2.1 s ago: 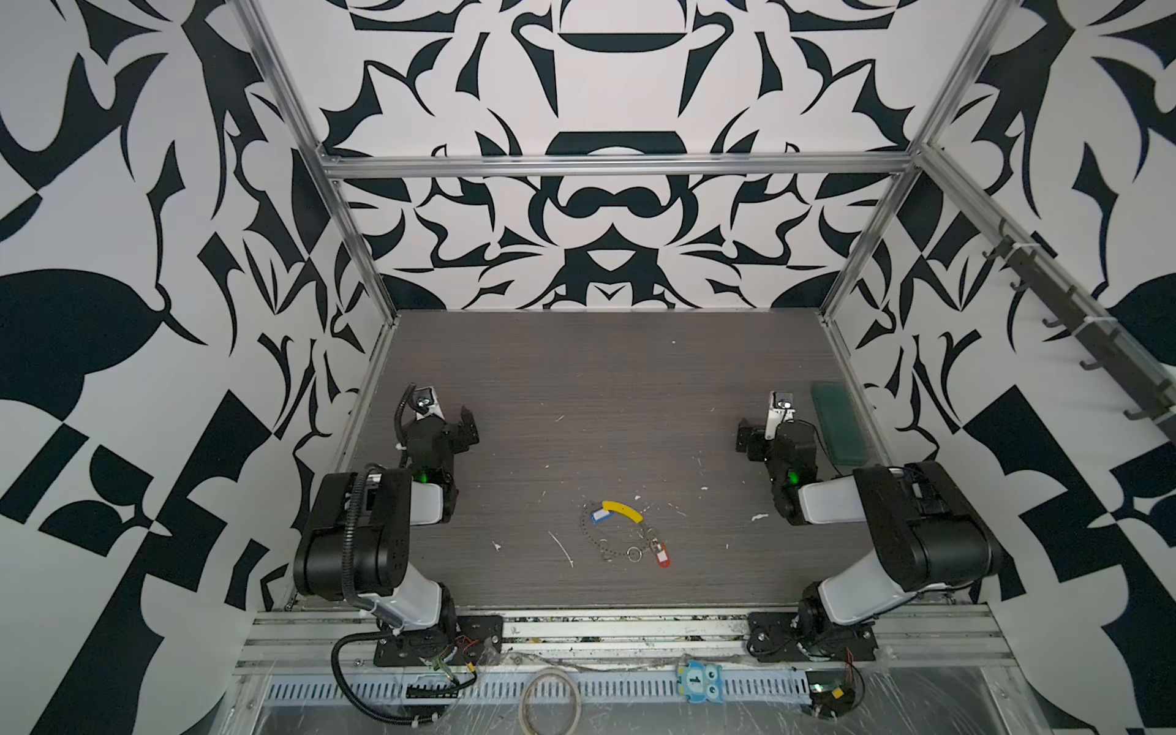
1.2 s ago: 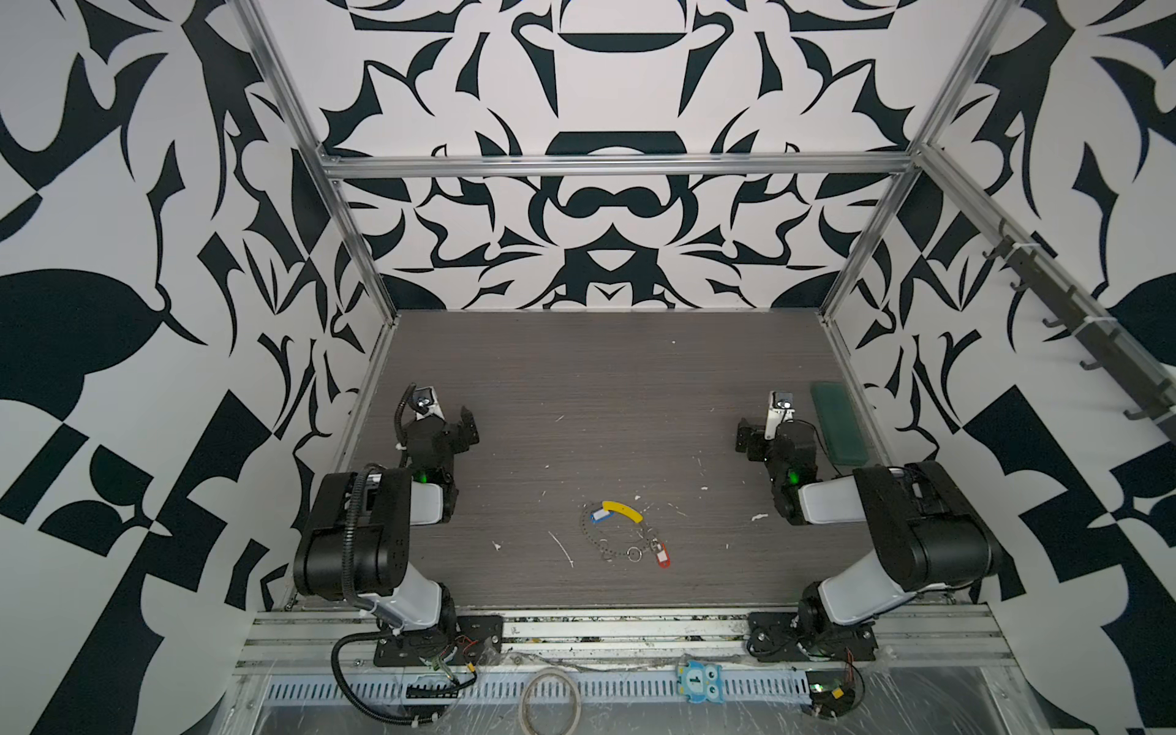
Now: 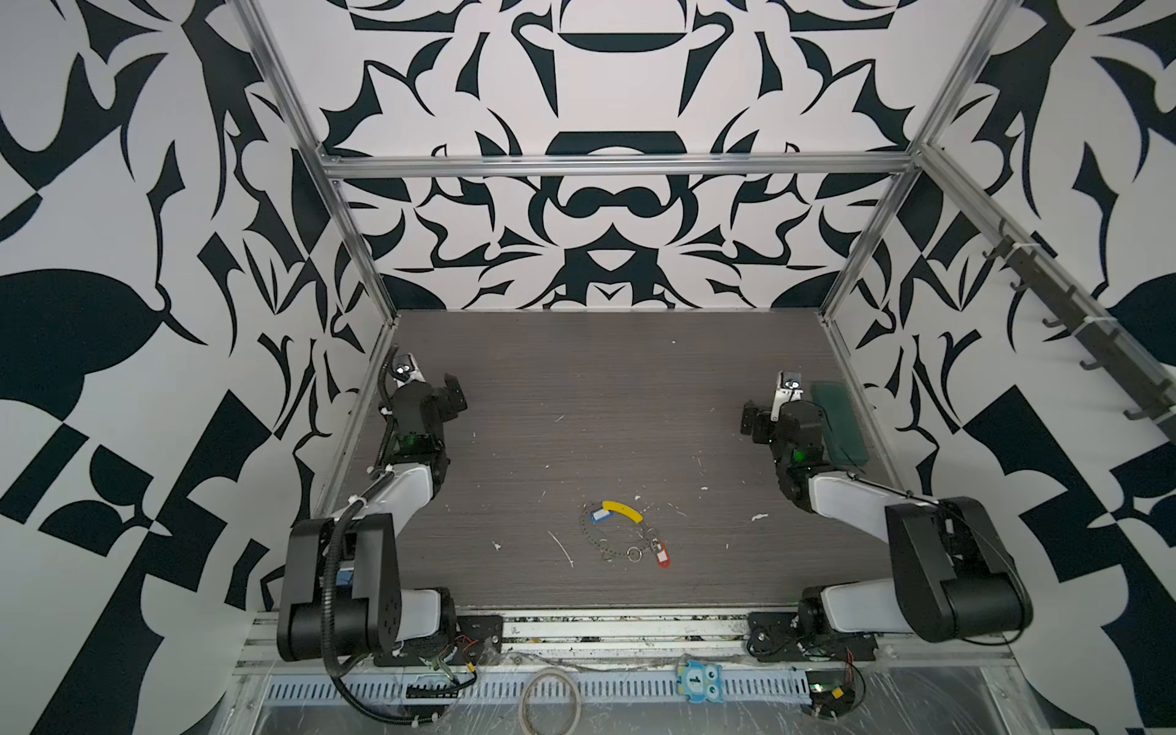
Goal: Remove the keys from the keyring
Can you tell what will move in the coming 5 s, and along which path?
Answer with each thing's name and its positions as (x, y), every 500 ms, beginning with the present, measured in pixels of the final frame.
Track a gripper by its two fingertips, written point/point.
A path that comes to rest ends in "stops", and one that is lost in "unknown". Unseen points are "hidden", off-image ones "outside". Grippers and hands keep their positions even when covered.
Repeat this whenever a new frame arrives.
left gripper: (450, 375)/(452, 382) (433, 389)/(439, 399) (503, 419)/(503, 438) (609, 476)/(602, 496) (654, 524)/(644, 539) (661, 540)/(648, 555) (656, 535)/(645, 549) (655, 538)/(647, 546) (656, 540)/(653, 543) (657, 535)/(653, 538) (649, 517)/(646, 521)
right gripper: (750, 402)/(746, 412) (742, 402)/(734, 416) (713, 433)/(709, 450) (693, 465)/(695, 483) (688, 474)/(694, 493) stops

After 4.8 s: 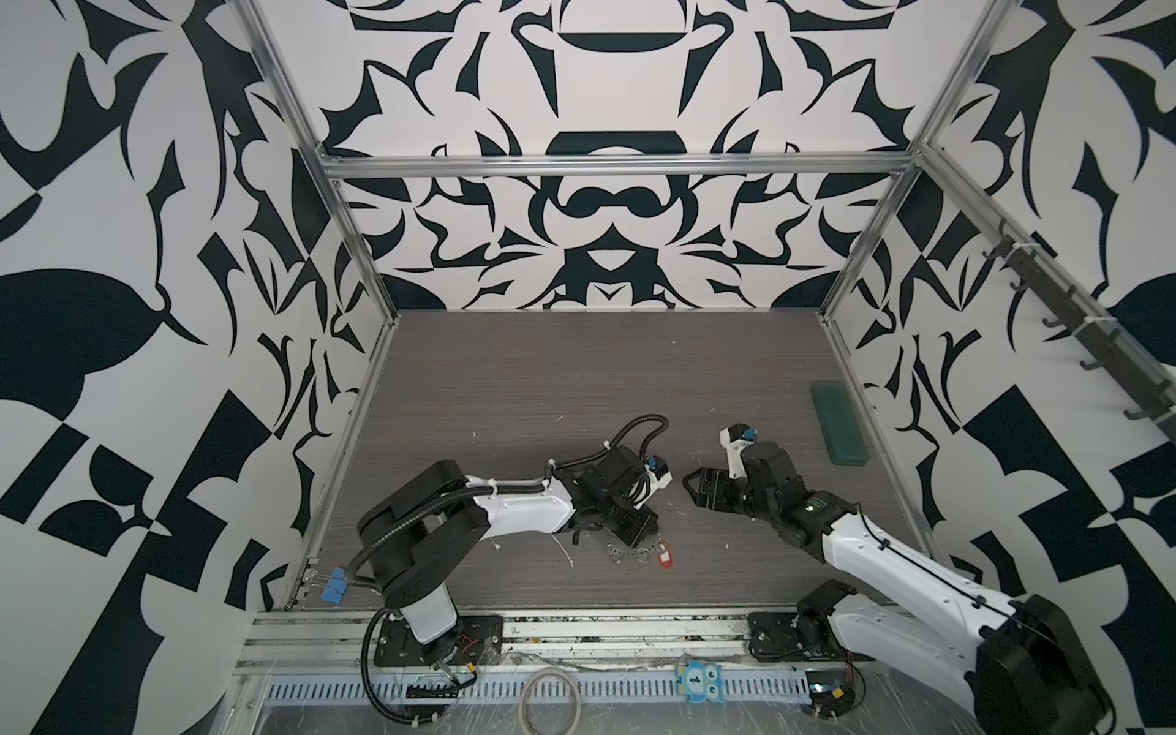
metal keyring with yellow grip and tagged keys: (628, 533) (630, 518) (608, 512) (619, 510) (605, 514) (607, 520) (611, 520) (632, 514) (629, 524) (637, 525) (632, 533)
left gripper: (656, 529)/(652, 533) (639, 500)/(638, 503) (620, 491)/(619, 494) (611, 491)/(611, 495) (608, 494)/(608, 498) (608, 494)/(608, 498) (600, 487)/(610, 509) (597, 485)/(612, 510) (615, 497)/(623, 515) (625, 504)/(630, 518) (627, 507)/(630, 516)
right gripper: (684, 476)/(693, 496) (680, 463)/(700, 496) (664, 449)/(663, 467) (637, 457)/(634, 475) (621, 480)/(617, 494) (614, 489)/(613, 496) (615, 497)/(615, 500) (630, 489)/(630, 493) (634, 500)/(634, 504) stops

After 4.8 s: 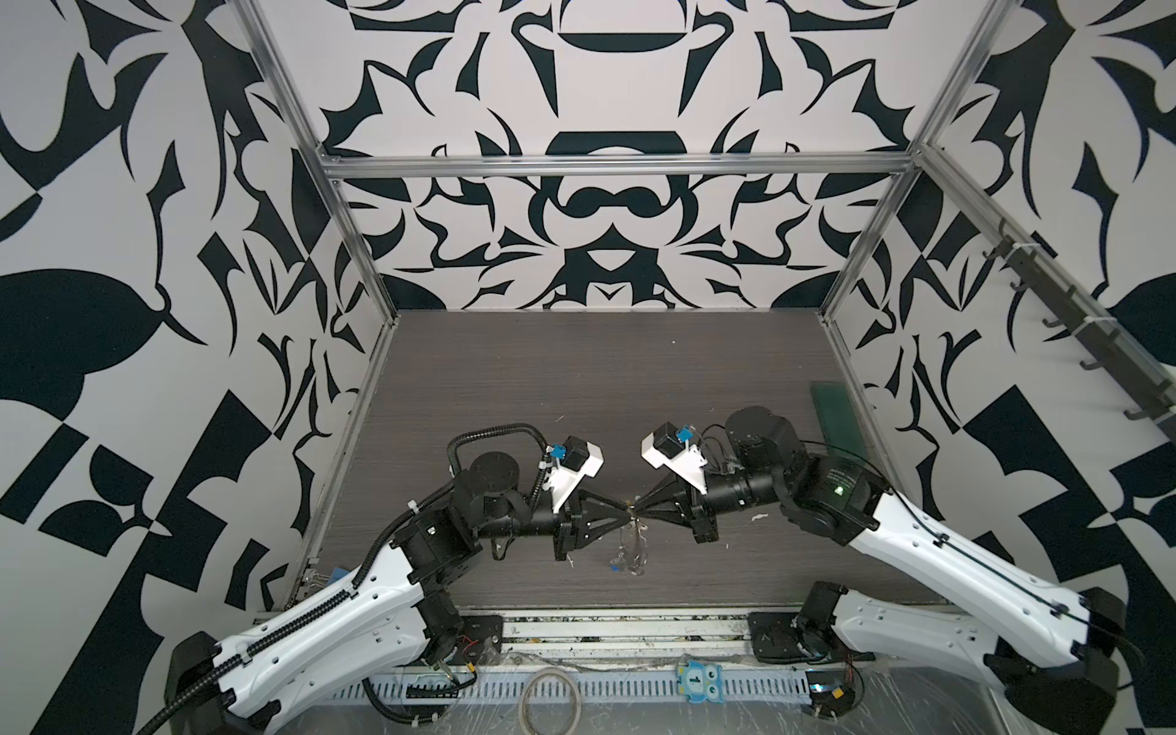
metal keyring with yellow grip and tagged keys: (634, 533) (628, 533) (628, 517) (629, 503) (625, 493) (615, 478) (617, 473) (612, 471) (604, 470) (597, 469) (599, 461)
left gripper: (627, 507)/(630, 518) (628, 507)/(629, 512) (627, 494)/(627, 498) (629, 479)/(629, 483) (625, 466)/(625, 470) (615, 450)/(615, 454) (612, 445)/(612, 449) (609, 443)/(609, 447) (606, 441)/(606, 445) stops
right gripper: (634, 507)/(634, 511) (630, 504)/(630, 509) (644, 480)/(639, 497) (644, 466)/(640, 481) (646, 457)/(639, 476) (650, 459)/(637, 482) (639, 467)/(623, 492) (632, 467)/(619, 487) (628, 465)/(618, 479) (623, 463)/(617, 470) (608, 478)/(590, 505)

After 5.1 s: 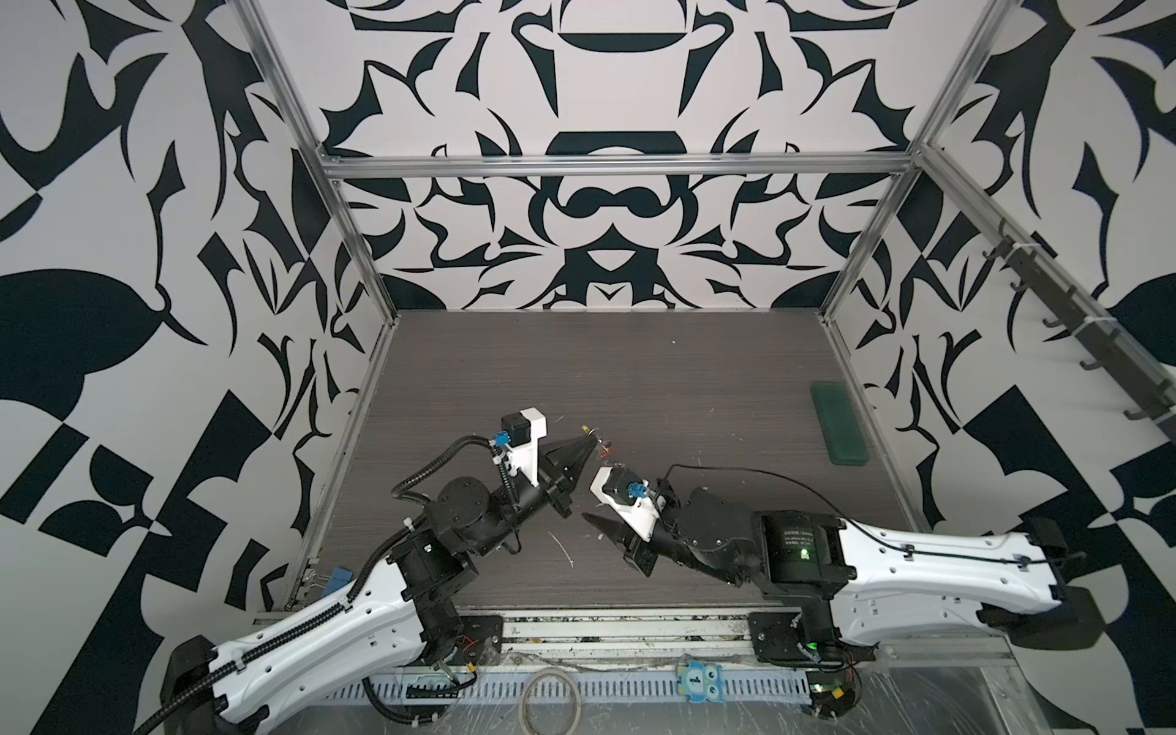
metal keyring with yellow grip and tagged keys: (599, 459) (595, 480) (601, 491) (596, 495) (602, 502) (600, 502) (601, 495) (614, 506) (629, 520) stops
left gripper: (597, 435)/(597, 439) (595, 447)/(595, 450) (605, 469)/(605, 472) (601, 472)/(601, 476) (599, 474)/(599, 478) (601, 472)/(601, 476) (602, 472)/(602, 476) (609, 479)/(611, 487) (616, 487)/(620, 500) (619, 493)/(624, 509) (618, 497)/(621, 514)
right gripper: (605, 481)/(582, 514) (639, 465)/(621, 502) (617, 448)/(608, 474) (609, 454)/(606, 473) (600, 463)/(602, 472) (601, 465)/(601, 469) (602, 466)/(602, 470) (614, 475)/(614, 479) (627, 485)/(627, 489) (634, 493)/(634, 496) (636, 497)/(636, 501)

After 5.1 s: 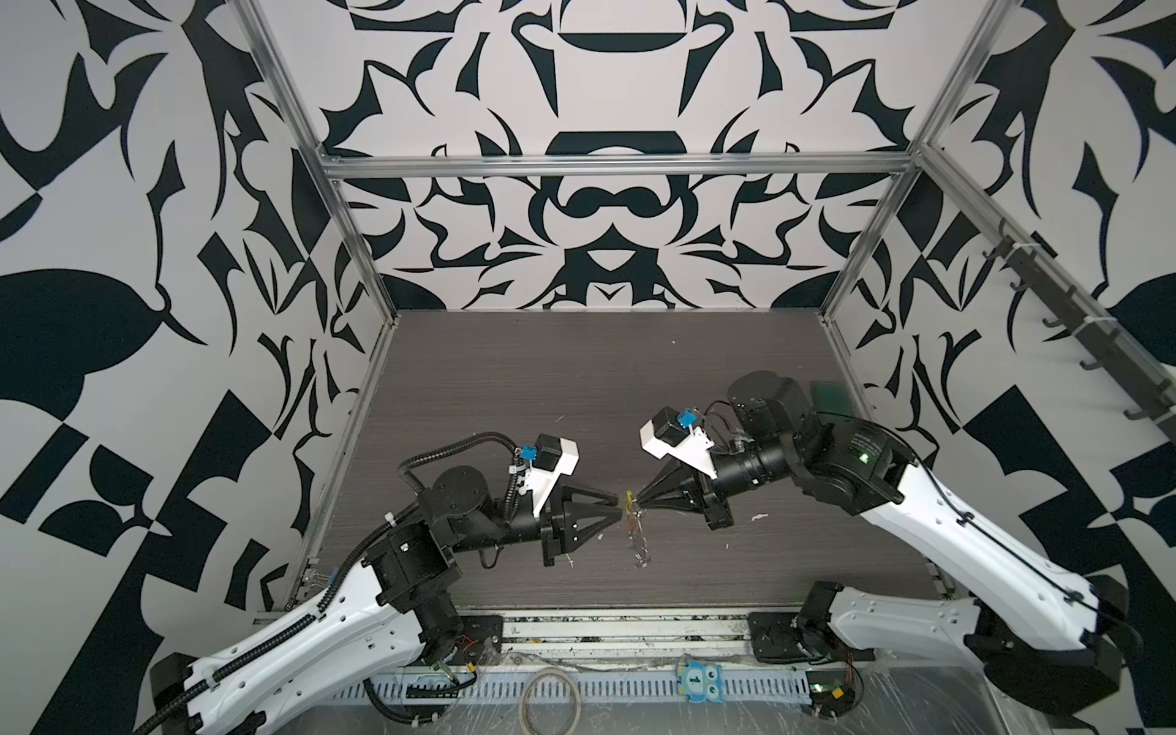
metal keyring with yellow grip and tagged keys: (634, 526) (626, 531) (625, 530) (623, 529) (623, 503) (621, 503) (614, 501) (614, 505) stops
left gripper: (617, 498)/(621, 514) (620, 500)/(623, 514) (622, 502)/(624, 510) (625, 503)/(625, 507) (621, 478)/(621, 481) (618, 476)/(618, 480) (617, 476)/(617, 480) (617, 476)/(617, 480) (615, 479)/(615, 483) (614, 484)/(614, 488) (613, 490)/(613, 493)
right gripper: (636, 498)/(636, 502) (628, 500)/(628, 503) (626, 500)/(626, 503) (625, 500)/(625, 503) (650, 463)/(643, 491) (637, 465)/(629, 492) (624, 476)/(617, 502) (620, 483)/(614, 501) (618, 490)/(618, 495) (623, 484)/(623, 491) (626, 481)/(626, 488)

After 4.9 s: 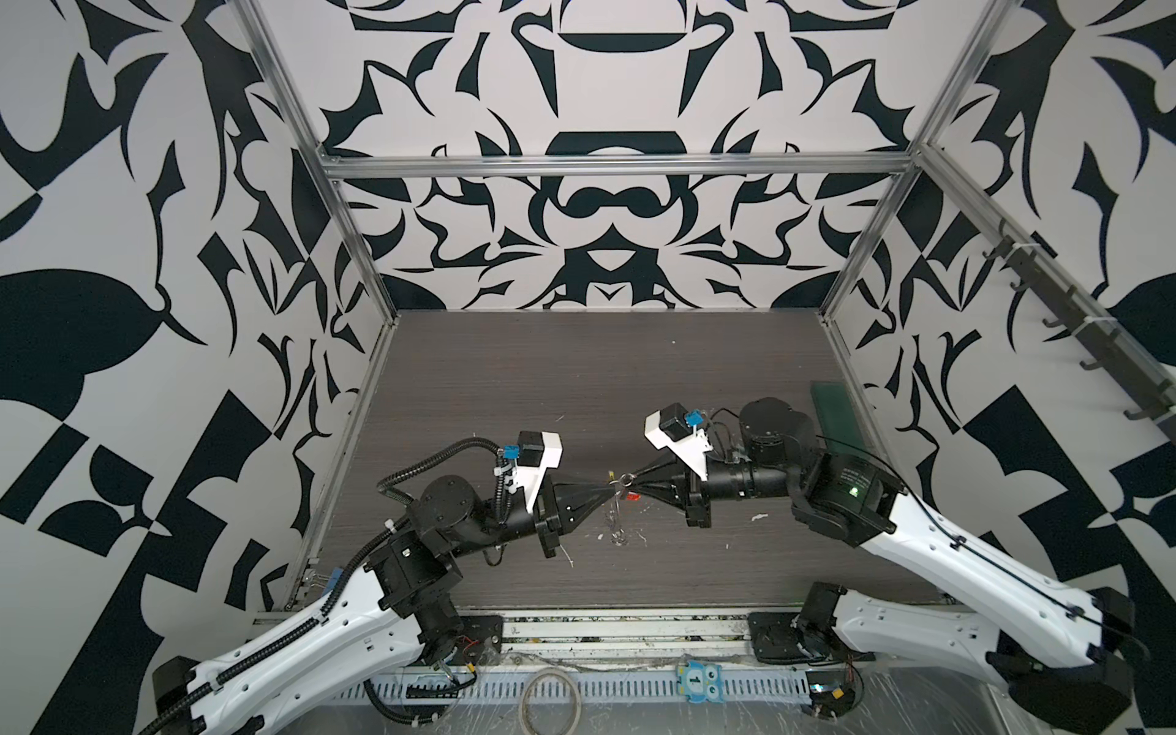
metal keyring with yellow grip and tagged keys: (617, 509) (614, 516) (608, 509) (601, 516) (601, 505) (612, 498) (595, 514) (602, 524) (608, 528) (622, 541) (625, 549)
right gripper: (627, 480)/(627, 487) (623, 489)/(623, 494) (612, 498)/(612, 505) (617, 498)/(616, 513) (630, 469)/(623, 494) (612, 474)/(608, 491) (603, 480)/(601, 487) (602, 483)/(602, 487) (606, 485)/(606, 488) (613, 500)/(613, 503) (617, 507)/(617, 511)

